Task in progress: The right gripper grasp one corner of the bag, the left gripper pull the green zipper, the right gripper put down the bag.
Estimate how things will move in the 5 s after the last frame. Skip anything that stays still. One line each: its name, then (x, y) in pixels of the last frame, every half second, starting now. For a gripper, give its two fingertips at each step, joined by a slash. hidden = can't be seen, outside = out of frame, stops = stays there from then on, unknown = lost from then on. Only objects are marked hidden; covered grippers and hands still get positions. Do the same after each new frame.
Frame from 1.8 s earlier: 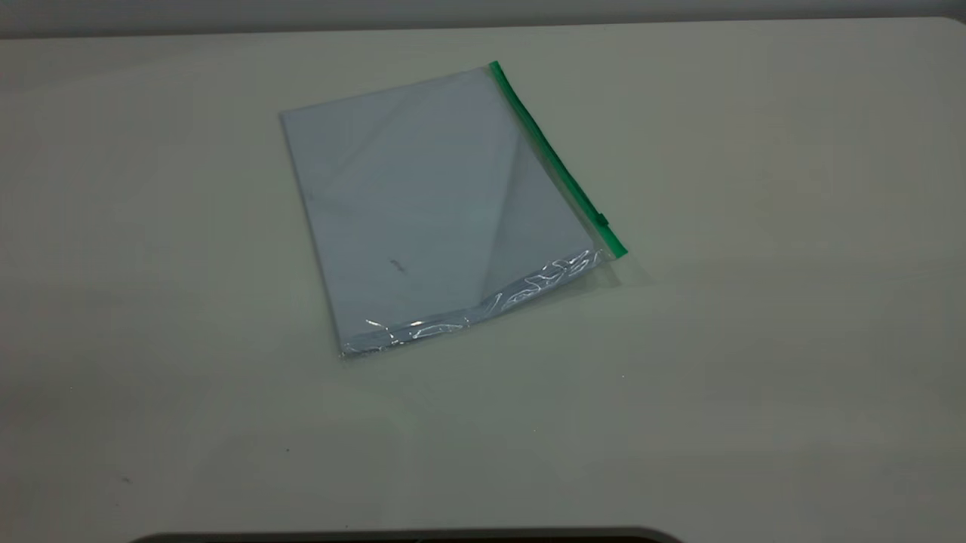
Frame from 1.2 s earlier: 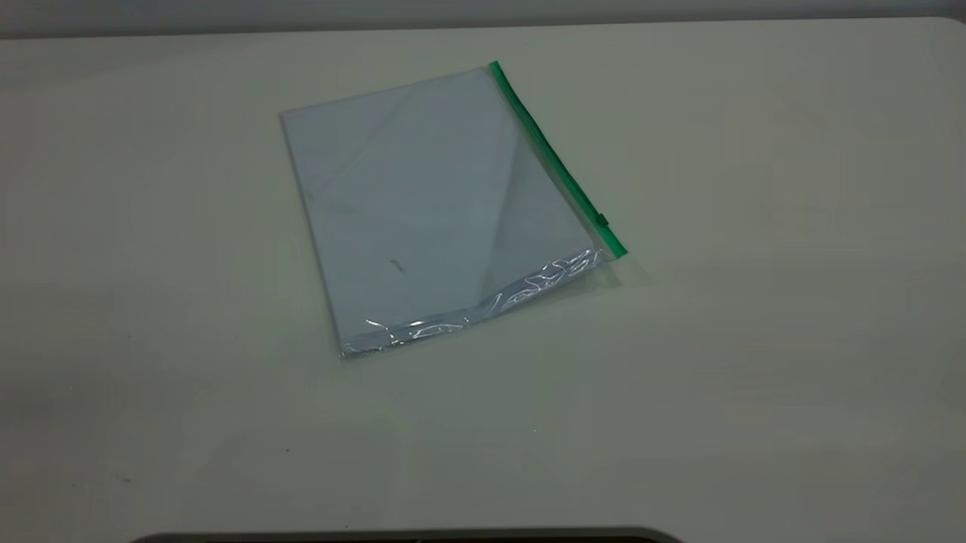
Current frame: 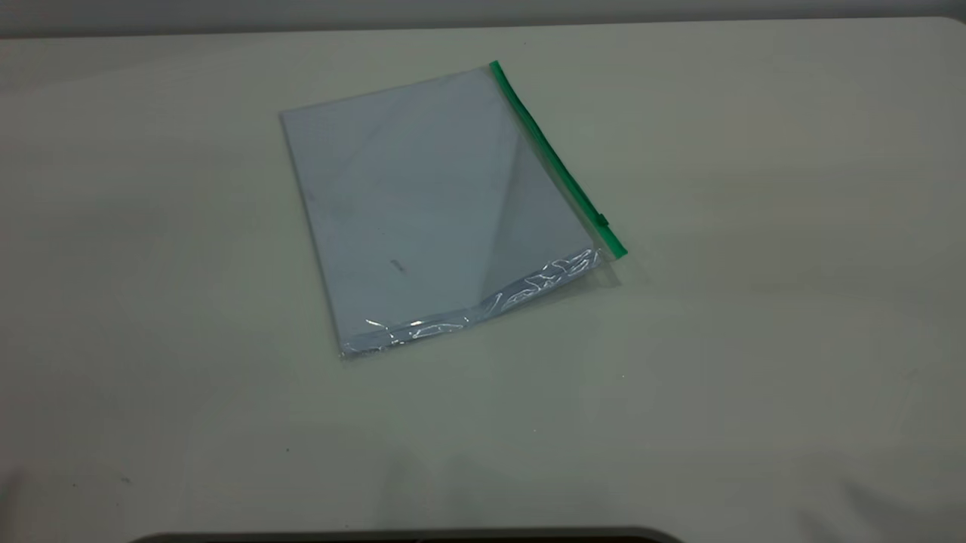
clear plastic bag with green zipper: (433, 211) (433, 211) (433, 211) (433, 211) (433, 211) (433, 211) (428, 230) (566, 192) (455, 208) (447, 221) (432, 229)
robot's left gripper: outside outside outside outside outside outside outside outside outside outside (468, 11)/(474, 19)
robot's right gripper: outside (808, 72)/(847, 87) (685, 209)/(716, 231) (632, 255)/(660, 280) (576, 246)/(607, 268) (558, 244)/(585, 262) (544, 248)/(546, 249) (710, 105)/(713, 105) (553, 97)/(555, 96) (563, 110)/(565, 110) (544, 115)/(546, 115)

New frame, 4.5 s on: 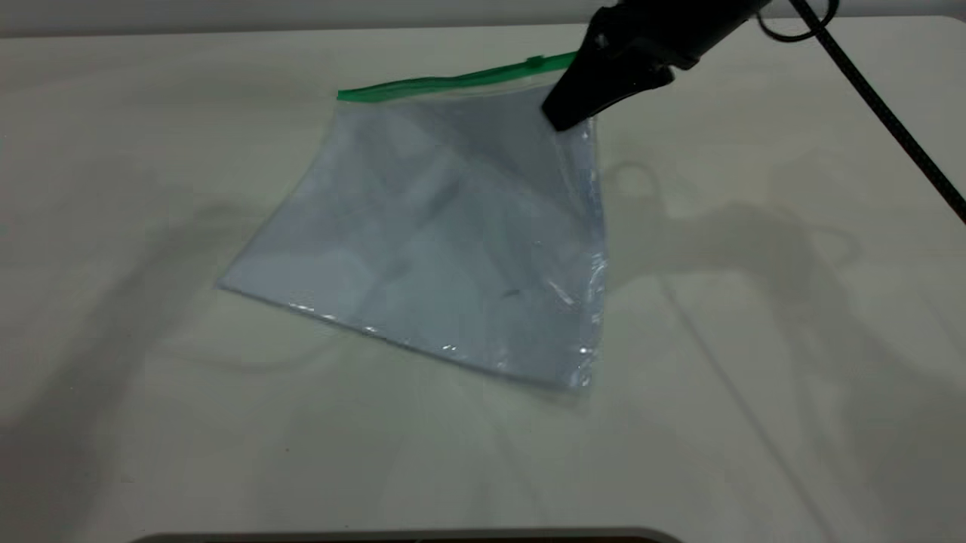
clear plastic bag with green zipper: (447, 222) (432, 229) (430, 229) (430, 229) (430, 229) (430, 229) (430, 229) (430, 229) (430, 229) (428, 222) (427, 213)
robot's left gripper: outside (469, 9)/(474, 17) (523, 54)/(527, 69) (531, 52)/(536, 66) (532, 36)/(537, 48) (534, 53)/(538, 64) (533, 59)/(536, 66) (533, 60)/(534, 65) (530, 64)/(530, 66) (514, 66)/(515, 68) (475, 59)/(476, 62)
robot's right gripper: (561, 111)/(563, 110) (544, 115)/(546, 115) (543, 113)/(544, 113) (543, 113)/(544, 113) (542, 113)/(544, 113) (542, 113)/(544, 113) (542, 113)/(544, 113) (542, 113)/(544, 113) (542, 112)/(543, 112) (542, 98)/(544, 97) (536, 85)/(537, 85)

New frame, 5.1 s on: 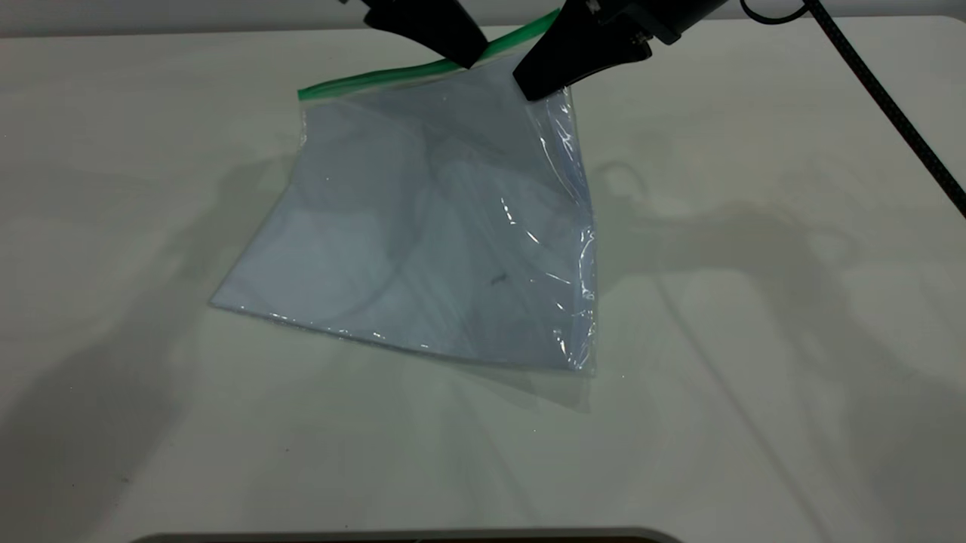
clear plastic bag with green zipper: (427, 211) (431, 207) (435, 202) (439, 194) (436, 189) (436, 190) (438, 190) (453, 197) (454, 234) (454, 247) (453, 248)
robot's left gripper: (468, 59)/(469, 61) (439, 73)/(439, 76) (426, 72)/(427, 76) (360, 75)/(361, 79) (299, 92)/(300, 96) (253, 96)/(254, 100) (226, 104)/(227, 108) (237, 1)/(247, 13) outside outside outside
robot's right gripper: (534, 85)/(536, 84) (529, 79)/(530, 79) (528, 70)/(530, 70) (551, 48)/(552, 48) (549, 40)/(550, 41) (549, 40)/(550, 40) (549, 40)/(550, 40) (561, 58)/(563, 58) (580, 105)/(602, 102) outside outside

